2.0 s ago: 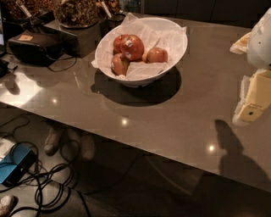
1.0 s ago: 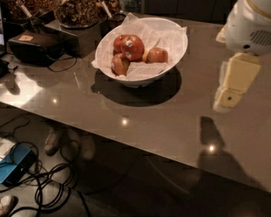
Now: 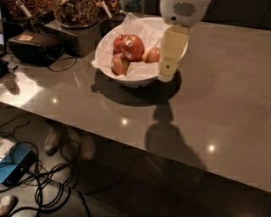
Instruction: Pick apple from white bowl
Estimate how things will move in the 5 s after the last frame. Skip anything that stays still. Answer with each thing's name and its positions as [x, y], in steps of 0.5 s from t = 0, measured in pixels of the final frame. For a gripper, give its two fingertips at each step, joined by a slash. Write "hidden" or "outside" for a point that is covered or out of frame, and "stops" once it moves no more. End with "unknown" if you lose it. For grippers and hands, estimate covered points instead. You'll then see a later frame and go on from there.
robot gripper with yellow fingers: [164, 79]/[170, 18] [154, 72]/[163, 13] [144, 64]/[156, 8] [131, 56]/[145, 5] [127, 51]/[144, 7] [124, 50]/[148, 15] [124, 52]/[151, 22] [123, 53]/[149, 27] [121, 56]/[147, 31] [120, 58]/[145, 35] [122, 61]/[146, 39]

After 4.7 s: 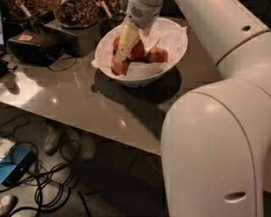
red apple with two stickers: [132, 47] [132, 47] [132, 48] [131, 48] [131, 48] [129, 49] [126, 50] [126, 50] [131, 49] [134, 48] [134, 47]
robot gripper with yellow fingers: [121, 59]/[145, 36] [122, 62]/[146, 40] [125, 61]/[143, 43] [128, 60]/[140, 44] [128, 60]/[140, 44] [126, 60]/[137, 43] [124, 59]/[135, 42] [124, 58]/[134, 43] [132, 49]/[138, 40] [141, 37]/[143, 35] [142, 31]/[144, 29]

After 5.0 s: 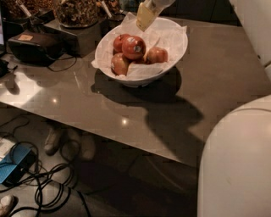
robot gripper with yellow fingers: [142, 31]/[144, 29] [142, 28]/[144, 26] [141, 28]/[144, 25] [138, 30]/[147, 21] [127, 36]/[158, 11] [127, 38]/[157, 13] [126, 42]/[157, 17] [126, 46]/[157, 22] [126, 49]/[155, 27] [125, 51]/[153, 30] [124, 53]/[151, 33]

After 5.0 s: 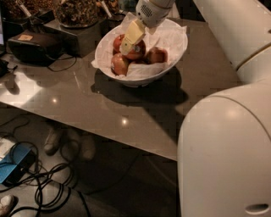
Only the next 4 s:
red apple with two stickers: [134, 47] [134, 47] [134, 47] [134, 47] [136, 47] [136, 47] [133, 40] [127, 31] [121, 25]
robot gripper with yellow fingers: [124, 53]/[151, 33] [123, 57]/[149, 38] [125, 60]/[147, 43] [127, 62]/[145, 46] [130, 60]/[144, 44] [130, 60]/[144, 44] [127, 54]/[140, 37] [121, 47]/[134, 28] [116, 45]/[128, 22]

